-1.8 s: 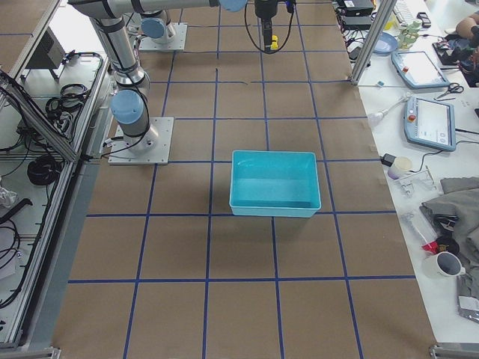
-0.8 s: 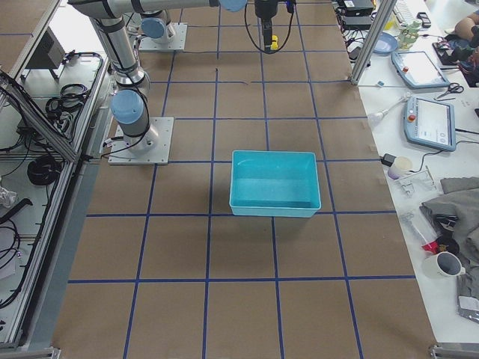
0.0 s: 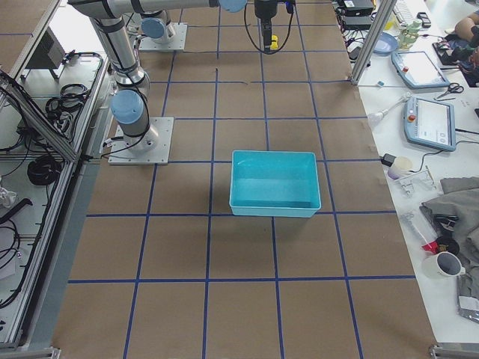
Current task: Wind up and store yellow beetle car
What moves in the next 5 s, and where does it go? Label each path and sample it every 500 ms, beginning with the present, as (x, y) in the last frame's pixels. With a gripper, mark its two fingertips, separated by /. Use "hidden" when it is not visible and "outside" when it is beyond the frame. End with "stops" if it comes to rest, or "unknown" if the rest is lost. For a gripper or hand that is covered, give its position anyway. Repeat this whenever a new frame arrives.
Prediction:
robot's left gripper: outside outside outside outside outside (267, 3)/(258, 9) (274, 14)/(260, 18) (278, 23)/(262, 24) (275, 29)/(260, 30) (276, 33)/(261, 34) (276, 32)/(261, 34)

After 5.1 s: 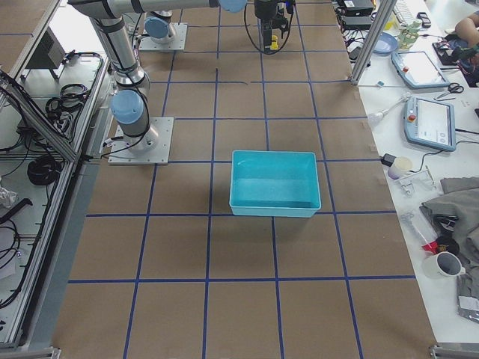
yellow toy beetle car: (274, 43) (274, 43) (274, 43) (274, 42) (274, 42) (274, 40) (274, 38) (274, 36) (274, 34) (273, 30) (273, 27)
robot's left gripper: (276, 33)/(262, 34) (276, 34)/(261, 35) (275, 36)/(262, 37) (274, 36)/(263, 37) (272, 37)/(265, 37) (272, 36)/(265, 36) (272, 32)/(265, 33) (272, 31)/(264, 32) (271, 29)/(264, 29) (270, 24)/(263, 25) (269, 20)/(262, 21)

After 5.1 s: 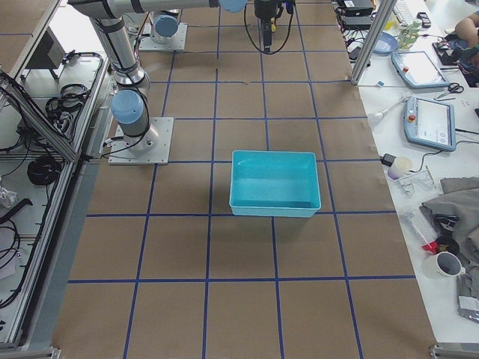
yellow toy beetle car: (272, 26) (272, 26) (272, 26) (272, 26) (272, 26) (272, 26) (272, 27) (272, 28) (273, 36) (278, 65) (284, 100)
robot's left gripper: (269, 19)/(262, 20) (269, 18)/(261, 19) (269, 18)/(261, 19) (269, 19)/(262, 19) (270, 18)/(260, 19) (272, 14)/(257, 16) (266, 7)/(252, 9) (264, 12)/(250, 13) (264, 16)/(251, 17) (267, 17)/(253, 18) (268, 14)/(254, 16)

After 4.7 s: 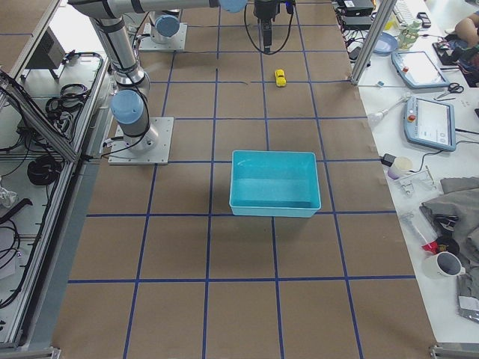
yellow toy beetle car: (280, 78) (288, 117) (294, 145) (294, 147) stops
robot's left gripper: (267, 16)/(253, 17) (269, 13)/(255, 15) (270, 10)/(256, 13) outside/(255, 2) outside outside outside stops
robot's right gripper: (265, 37)/(266, 52) (265, 37)/(266, 52) (265, 37)/(266, 52) (266, 39)/(268, 54) (269, 57)/(278, 72) (268, 87)/(287, 97) (274, 117)/(296, 120) (277, 138)/(298, 140) (280, 146)/(300, 145) stops

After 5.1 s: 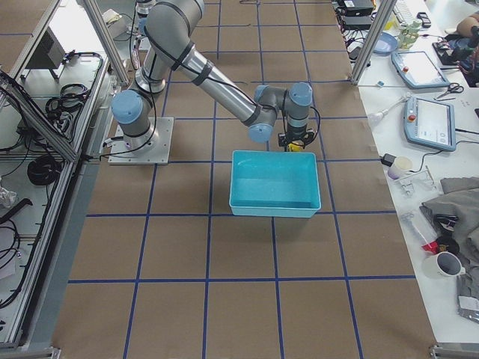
yellow toy beetle car: (295, 150) (295, 150) (297, 142) (300, 131) (291, 150) (281, 171) (272, 185) (266, 188) stops
robot's right gripper: (282, 149)/(300, 147) (286, 149)/(296, 148) (289, 140)/(299, 139) (292, 126)/(302, 125) (289, 141)/(300, 141) (279, 167)/(290, 168) (265, 180)/(275, 181) (258, 183)/(269, 183) (255, 181)/(272, 182) (260, 163)/(284, 165) (261, 131)/(286, 135)

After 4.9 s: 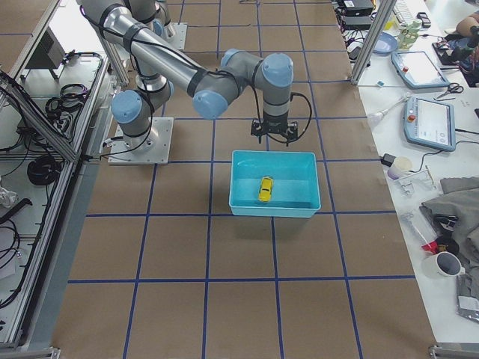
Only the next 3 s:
robot's right gripper: (262, 142)/(287, 145) (253, 99)/(278, 106) (250, 62)/(271, 73) (249, 41)/(263, 54) (257, 39)/(263, 53) (260, 38)/(264, 52) (261, 35)/(266, 49)

